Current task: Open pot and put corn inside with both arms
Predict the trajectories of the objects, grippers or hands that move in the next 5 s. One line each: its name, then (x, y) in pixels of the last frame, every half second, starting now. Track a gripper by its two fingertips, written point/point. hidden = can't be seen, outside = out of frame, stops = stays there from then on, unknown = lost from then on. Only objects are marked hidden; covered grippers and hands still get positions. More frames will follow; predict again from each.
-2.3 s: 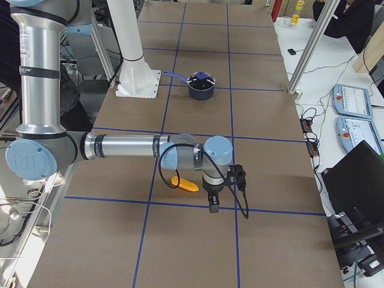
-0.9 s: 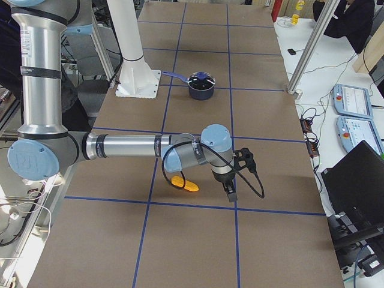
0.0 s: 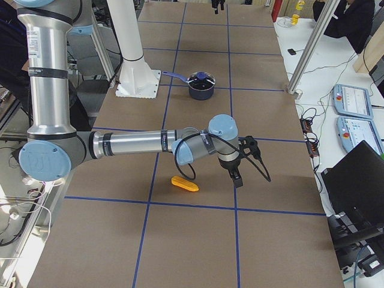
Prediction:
robot's left gripper: (221, 17)/(216, 20) (217, 37)/(214, 42) (208, 51)/(207, 57) (203, 65)/(201, 73) (202, 69)/(199, 77) (202, 70)/(200, 78) (203, 72)/(199, 79) (202, 73)/(199, 80) stops

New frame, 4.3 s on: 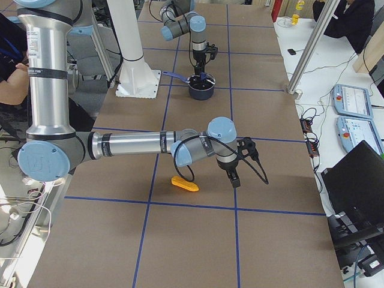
glass lid with blue knob: (202, 80) (202, 78) (202, 76) (202, 74) (204, 57) (205, 43) (202, 42) (199, 40) stops
robot's left gripper: (202, 74)/(199, 80) (202, 75)/(199, 81) (202, 75)/(199, 81) (203, 69)/(199, 74) (208, 52)/(203, 57) (207, 38)/(201, 41) (202, 35)/(196, 38) (198, 36)/(193, 37) (205, 29)/(198, 32) (217, 9)/(212, 14) outside

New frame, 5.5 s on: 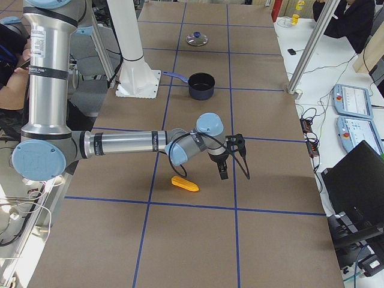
yellow corn cob: (185, 184) (185, 184) (185, 183) (184, 183) (184, 182) (199, 156) (209, 116) (212, 85) (203, 80) (202, 83) (202, 86)
robot's right gripper: (222, 159)/(225, 177) (204, 167)/(204, 184) (195, 176)/(194, 192) (193, 182)/(192, 194) (195, 181)/(194, 187) (209, 151)/(209, 158) (223, 110)/(223, 116) (220, 80)/(219, 86) (209, 81)/(209, 86) (209, 78)/(208, 87) (219, 72)/(218, 84)

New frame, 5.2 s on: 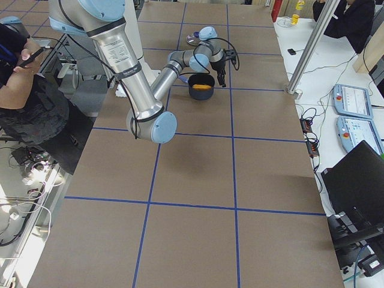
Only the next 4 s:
robot's right gripper: (227, 79)/(228, 90) (242, 98)/(247, 111) (247, 133)/(253, 149) (230, 166)/(236, 186) (218, 179)/(223, 200) (218, 181)/(221, 201) stops

